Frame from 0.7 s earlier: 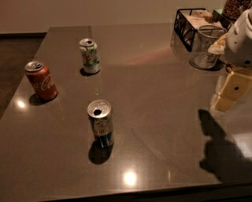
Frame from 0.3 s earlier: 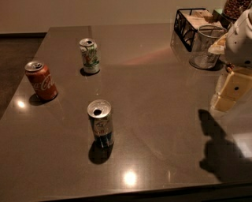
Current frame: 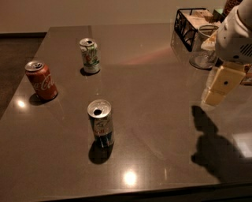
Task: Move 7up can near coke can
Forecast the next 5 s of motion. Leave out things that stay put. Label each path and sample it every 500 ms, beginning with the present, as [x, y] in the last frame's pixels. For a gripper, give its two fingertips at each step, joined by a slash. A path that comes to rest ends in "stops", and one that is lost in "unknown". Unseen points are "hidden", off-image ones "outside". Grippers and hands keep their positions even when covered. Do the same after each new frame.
white and green 7up can: [90, 56] [90, 56] [90, 56] [90, 56] [90, 56] [90, 56] [90, 56] [90, 56] [87, 57] [81, 61] [73, 70]
robot gripper with yellow fingers: [206, 107]/[209, 81] [178, 94]/[182, 70] [145, 81]/[151, 59] [115, 70]/[122, 50] [99, 65]/[107, 46] [88, 63]/[96, 45] [86, 61]/[93, 47] [83, 60]/[89, 49] [79, 61]/[84, 51] [73, 65]/[79, 55] [66, 75]/[71, 64]

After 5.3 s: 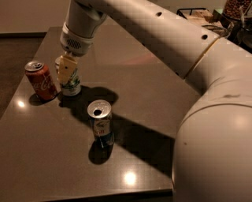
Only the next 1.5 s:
robot gripper with yellow fingers: [62, 82]/[67, 71] [58, 85]/[63, 73] [57, 88]/[63, 72] [56, 90]/[64, 70]

